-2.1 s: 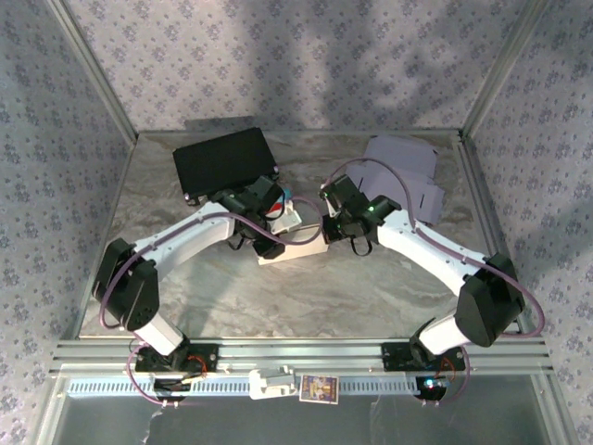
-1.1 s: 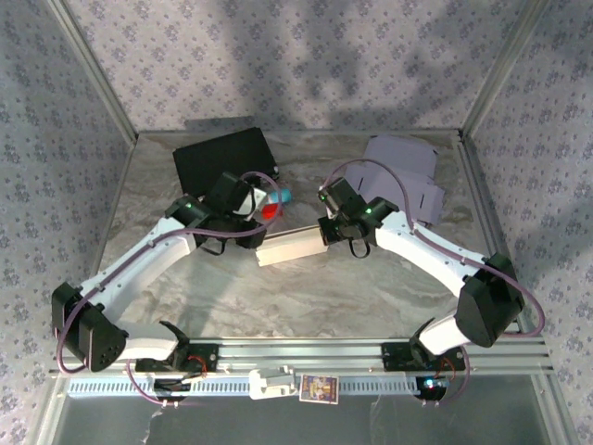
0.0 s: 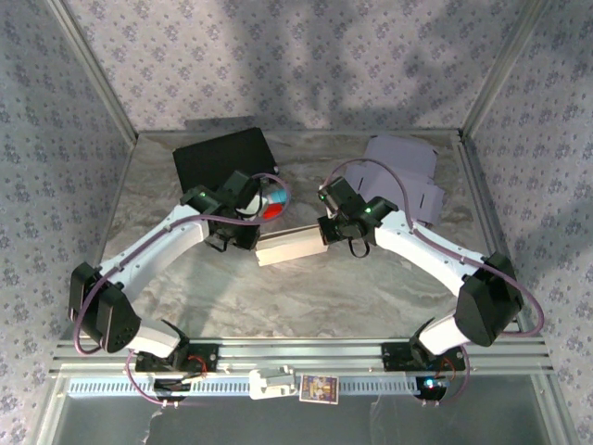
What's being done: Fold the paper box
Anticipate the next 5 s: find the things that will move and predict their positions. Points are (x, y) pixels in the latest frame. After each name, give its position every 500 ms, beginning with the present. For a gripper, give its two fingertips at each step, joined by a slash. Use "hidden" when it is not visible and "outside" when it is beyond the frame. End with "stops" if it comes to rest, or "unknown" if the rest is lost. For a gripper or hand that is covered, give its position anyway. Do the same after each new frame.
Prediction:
robot's left gripper: (245, 239)/(251, 242) (250, 239)/(250, 239) (252, 243)/(252, 244) (254, 244)/(254, 244) (255, 244)/(255, 243) (256, 244)/(257, 243) (258, 245)/(259, 244) (254, 248)/(261, 245) (248, 244)/(255, 243) (248, 235)/(254, 234) (246, 236)/(254, 236)

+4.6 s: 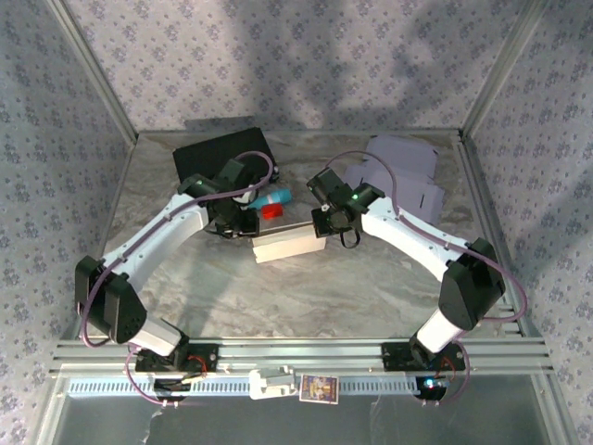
robot's left gripper: (248, 235)/(254, 234) (245, 235)/(254, 235) (243, 238)/(250, 239) (247, 237)/(251, 237) (249, 236)/(250, 236) (251, 239)/(251, 239) (251, 243)/(252, 243) (252, 244)/(253, 244) (253, 247)/(253, 247) (254, 250)/(255, 249) (254, 252)/(255, 252)

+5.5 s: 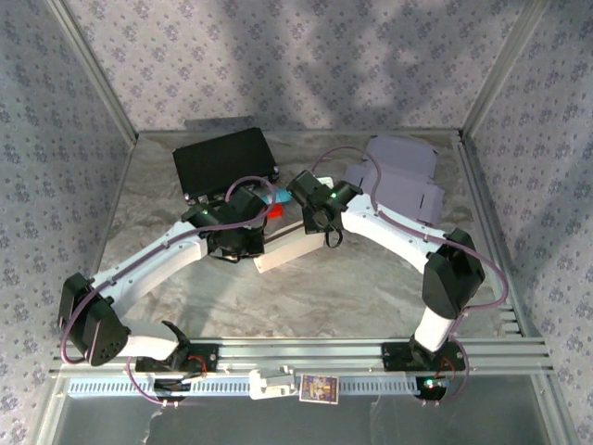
robot's right gripper: (322, 221)/(322, 221) (321, 222)/(322, 222) (320, 223)/(321, 223) (320, 223)/(320, 223) (320, 224)/(320, 224) (313, 230)/(327, 232) (302, 222)/(319, 244) (281, 230)/(295, 252) (276, 235)/(288, 254) (276, 233)/(287, 252) (278, 236)/(286, 249)

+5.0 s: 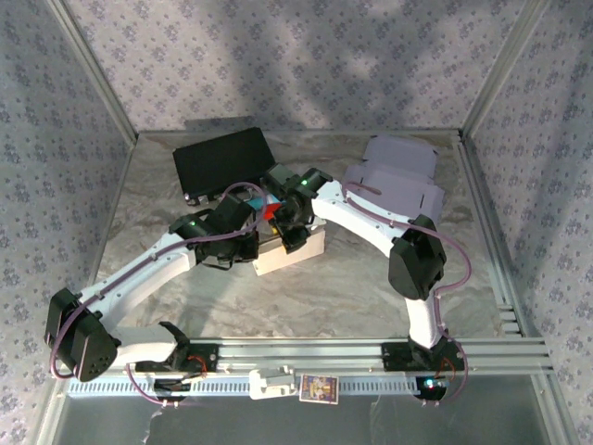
robot's left gripper: (253, 253)/(253, 253) (253, 255)/(254, 254) (253, 256)/(253, 256) (252, 255)/(252, 255) (252, 255)/(253, 255) (253, 255)/(253, 255) (247, 258)/(255, 257) (240, 253)/(252, 249) stops
robot's right gripper: (278, 236)/(286, 249) (279, 238)/(285, 247) (279, 238)/(285, 247) (278, 235)/(287, 249) (285, 219)/(297, 240) (284, 233)/(291, 246) (284, 237)/(291, 247) stops

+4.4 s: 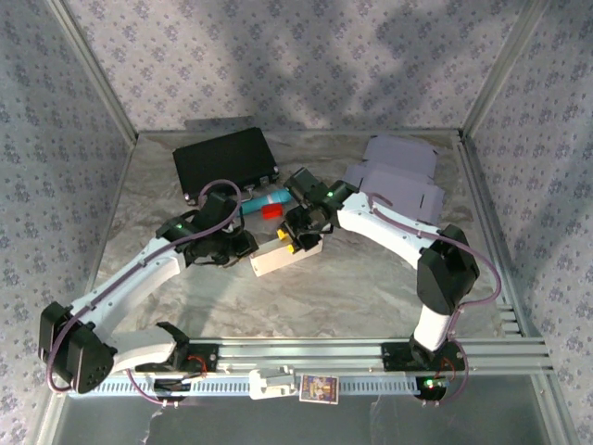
robot's left gripper: (247, 253)/(254, 249) (244, 251)/(250, 247) (245, 252)/(249, 250) (240, 256)/(246, 253) (242, 254)/(252, 253) (244, 255)/(253, 257) (249, 255)/(250, 256) (237, 248)/(251, 253) (242, 248)/(255, 257) (251, 249)/(261, 260) (258, 253)/(264, 261)
robot's right gripper: (283, 240)/(289, 248) (283, 239)/(288, 247) (283, 239)/(288, 247) (282, 238)/(287, 246) (281, 237)/(287, 245) (281, 236)/(287, 244) (281, 235)/(286, 244) (281, 235)/(287, 244) (281, 236)/(287, 244) (282, 236)/(288, 244) (284, 226)/(296, 243)

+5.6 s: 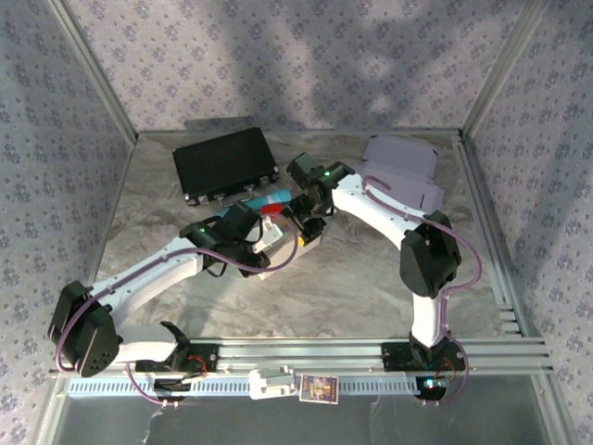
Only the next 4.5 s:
robot's left gripper: (258, 253)/(265, 263) (250, 244)/(265, 254) (242, 254)/(249, 242) (251, 255)/(253, 246) (255, 258)/(257, 252) (256, 256)/(258, 252) (257, 256)/(260, 250) (257, 258)/(259, 254) stops

